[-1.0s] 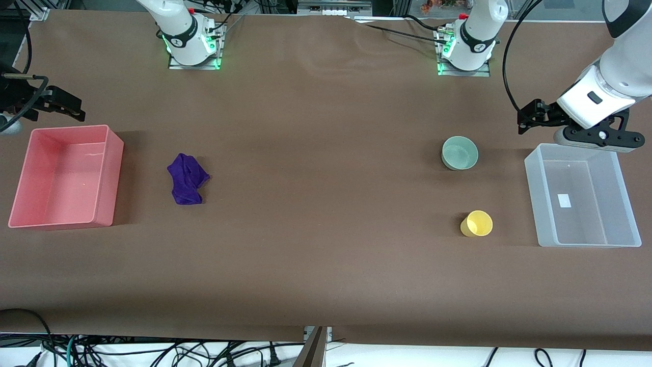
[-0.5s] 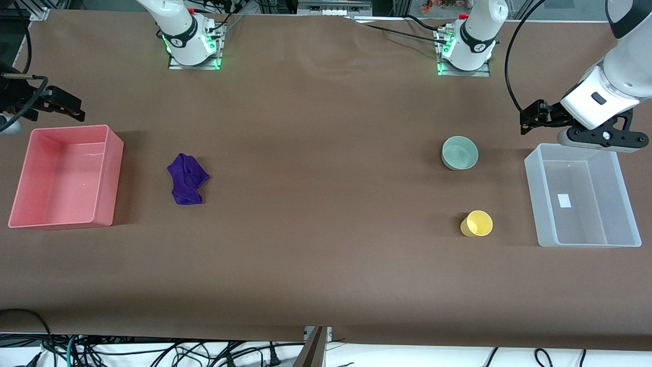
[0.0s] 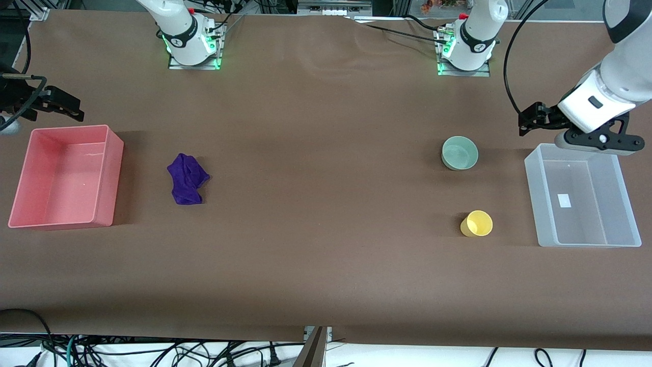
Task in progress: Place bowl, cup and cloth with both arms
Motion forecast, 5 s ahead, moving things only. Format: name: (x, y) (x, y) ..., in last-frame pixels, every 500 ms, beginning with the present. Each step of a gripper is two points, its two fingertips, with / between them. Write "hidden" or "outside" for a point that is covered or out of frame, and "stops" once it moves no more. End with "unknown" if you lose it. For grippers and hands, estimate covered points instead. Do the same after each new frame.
green bowl: (459, 153) (459, 153) (459, 153) (459, 153) (467, 151) (480, 148) (522, 152) (575, 165) (576, 185) (572, 188) (572, 190)
purple cloth: (187, 178) (187, 178) (187, 178) (187, 178) (187, 178) (187, 178) (184, 179) (153, 173) (70, 154) (64, 163) (80, 168)
robot's left gripper: (523, 132)/(563, 136) (506, 131)/(542, 135) (470, 151)/(499, 158) (466, 156)/(489, 169) (468, 160)/(476, 167) (477, 167)/(478, 167) (543, 161)/(544, 161) (595, 186)/(596, 187) (592, 202)/(593, 203) (588, 200)/(589, 201) (587, 193)/(603, 210)
robot's right gripper: (38, 117)/(81, 118) (38, 117)/(81, 118) (46, 127)/(88, 128) (84, 159)/(120, 159) (134, 176)/(163, 175) (166, 174)/(192, 172) (179, 172)/(195, 171) (150, 163)/(153, 163) (58, 140)/(61, 140) (50, 152)/(53, 151) (73, 160)/(76, 159)

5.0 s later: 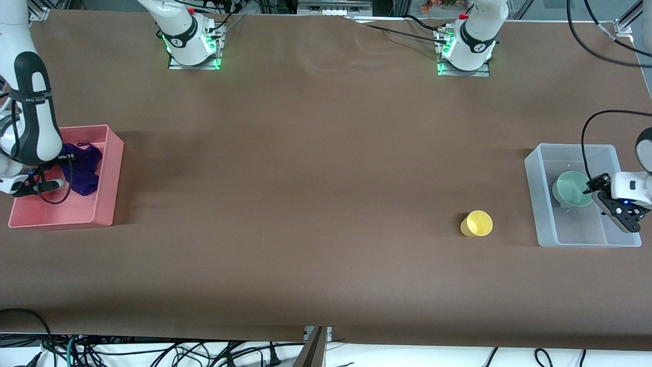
yellow cup: (477, 223) (477, 223) (477, 223) (477, 223) (499, 207) (526, 186) (590, 169) (587, 176) (584, 179) (581, 181) (578, 183)
robot's left gripper: (587, 193)/(603, 210) (540, 190)/(569, 209) (497, 214)/(525, 225) (481, 221)/(497, 226) (491, 224)/(492, 224) (531, 193)/(532, 193) (600, 174)/(601, 174) (597, 181)/(598, 182) (590, 187)/(591, 187) (587, 186)/(597, 193) (591, 167)/(617, 185)
robot's right gripper: (73, 160)/(76, 159) (72, 169)/(86, 166) (41, 167)/(71, 159) (87, 173)/(121, 167) (48, 148)/(90, 142) (23, 122)/(67, 118) (41, 114)/(81, 112) stops

